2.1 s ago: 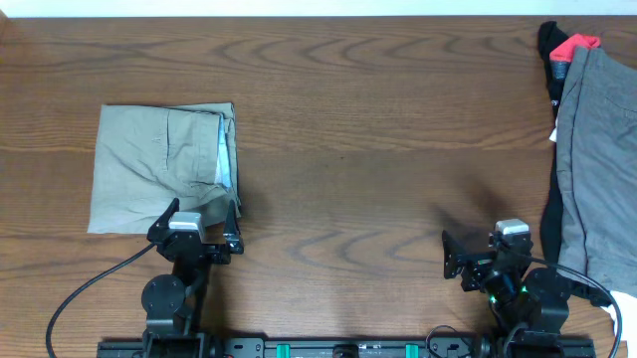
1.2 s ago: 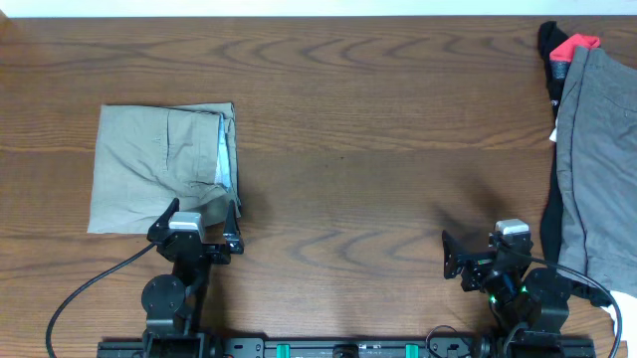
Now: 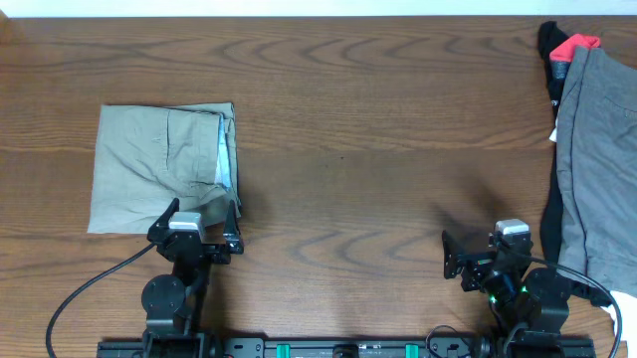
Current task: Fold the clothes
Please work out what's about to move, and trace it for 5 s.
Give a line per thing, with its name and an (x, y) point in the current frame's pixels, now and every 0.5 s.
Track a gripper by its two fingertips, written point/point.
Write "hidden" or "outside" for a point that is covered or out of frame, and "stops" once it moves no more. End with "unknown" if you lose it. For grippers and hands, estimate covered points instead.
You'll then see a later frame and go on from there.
robot's left gripper: (180, 200)/(232, 202) (180, 200)/(232, 202) (181, 201)/(232, 202) (191, 206)/(237, 204) (188, 196)/(238, 195) (184, 138)/(238, 134) (196, 150)/(247, 147) (198, 157)/(250, 157) (211, 158)/(262, 162) stops
robot's right gripper: (445, 233)/(492, 226) (449, 232)/(497, 227) (444, 230)/(490, 225) (440, 227)/(482, 223) (442, 208)/(482, 197) (454, 164)/(500, 170) (498, 127)/(548, 143) (581, 96)/(622, 121) (578, 89)/(606, 114) (574, 116)/(578, 120) (611, 54)/(611, 54)

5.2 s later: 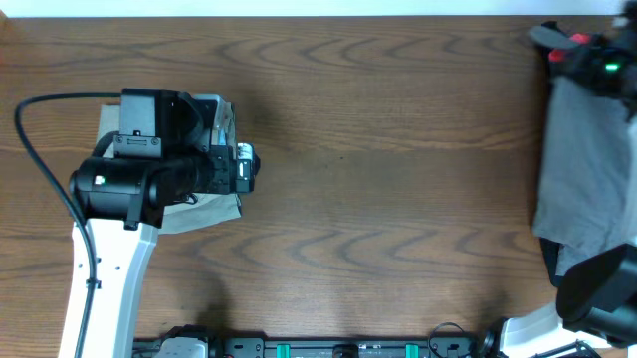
gray shorts: (591, 157) (522, 173) (452, 189) (424, 195) (402, 154) (392, 136) (391, 135) (391, 135) (391, 135) (398, 138) (414, 146)
robot's left gripper: (205, 159)/(257, 162) (159, 146)/(221, 148) (172, 152)/(230, 154) (191, 154)/(245, 156) (192, 155)/(246, 156) (192, 155)/(246, 156) (188, 151)/(243, 153) (150, 154)/(215, 157) (155, 150)/(219, 153) (160, 148)/(222, 150) (160, 146)/(222, 148)
robot's right gripper: (553, 55)/(553, 55) (352, 126)/(354, 125) (383, 116)/(418, 108) (443, 136)/(443, 136) (406, 111)/(406, 111) (380, 76)/(385, 78) (435, 73)/(451, 72) (429, 140)/(459, 138) (396, 220)/(420, 224) (409, 232)/(409, 232) (488, 228)/(488, 228)

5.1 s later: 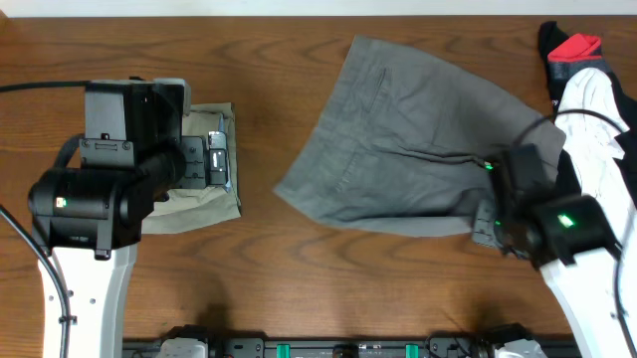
gray shorts: (416, 147) (419, 153) (422, 165) (423, 169) (416, 173) (397, 180) (376, 186) (368, 183) (370, 175) stops
robot's left gripper: (160, 145)/(222, 148) (182, 151)/(239, 153) (247, 183)/(292, 187) (269, 202)/(305, 212) (285, 211)/(286, 211) (227, 223)/(228, 223) (221, 214)/(227, 213) (202, 195)/(225, 192) (198, 194)/(228, 191) (206, 185)/(239, 182) (213, 186)/(246, 185)
robot's right gripper: (498, 227)/(500, 228) (501, 224)/(510, 227) (472, 212)/(517, 224) (469, 206)/(513, 220) (468, 198)/(511, 212) (481, 186)/(513, 199) (470, 177)/(480, 181) (455, 116)/(455, 116) (463, 79)/(485, 88) (490, 168)/(523, 181) (467, 211)/(491, 226)

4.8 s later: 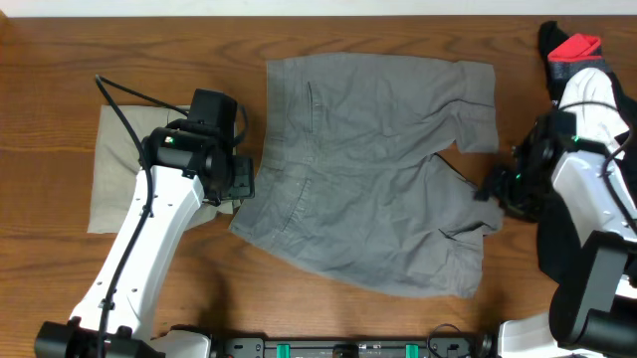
gray shorts: (370, 174) (370, 174) (371, 173) (371, 173) (372, 172) (374, 170) (388, 166) (401, 162) (406, 160) stops
robot's left gripper: (212, 186)/(245, 184) (213, 187)/(246, 185) (213, 187)/(246, 185) (213, 186)/(246, 185) (213, 185)/(247, 183) (213, 185)/(247, 183) (214, 181)/(247, 179) (213, 189)/(247, 188) (248, 229)/(279, 228) (278, 248)/(307, 244) (290, 250)/(294, 250)
robot's right gripper: (474, 198)/(501, 213) (464, 220)/(491, 238) (488, 195)/(488, 195) (497, 190)/(513, 208) (493, 199)/(499, 205) (507, 180)/(507, 180) (547, 141)/(560, 153) (518, 215)/(539, 238) (513, 239)/(539, 265) (512, 239)/(538, 266) (505, 246)/(531, 273)

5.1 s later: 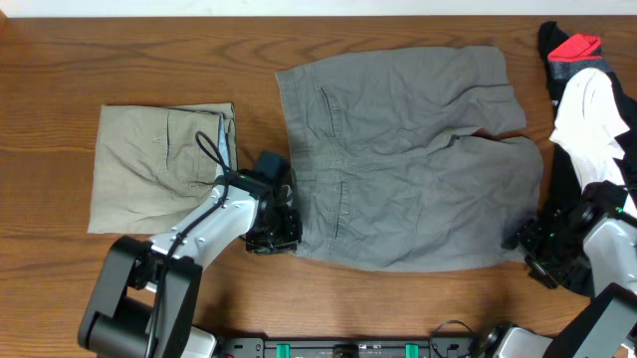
gray shorts: (406, 160) (403, 161) (390, 167) (387, 166) (383, 165) (376, 160) (374, 158) (382, 161) (410, 173) stops
robot's left gripper: (291, 248)/(295, 247) (285, 242)/(286, 242) (258, 232)/(259, 232) (250, 194)/(252, 194) (250, 154)/(251, 154) (201, 167)/(232, 164) (247, 188)/(278, 190) (265, 205)/(269, 205) (256, 216)/(257, 216) (291, 168)/(298, 168) (312, 189)/(315, 190)
robot's right gripper: (505, 245)/(528, 271) (515, 256)/(515, 256) (551, 242)/(551, 242) (553, 165)/(553, 165) (487, 102)/(487, 102) (466, 106)/(485, 118) (484, 152)/(512, 172) (481, 168)/(481, 168) (519, 201)/(530, 211) (500, 147)/(507, 152) (438, 183)/(442, 185)

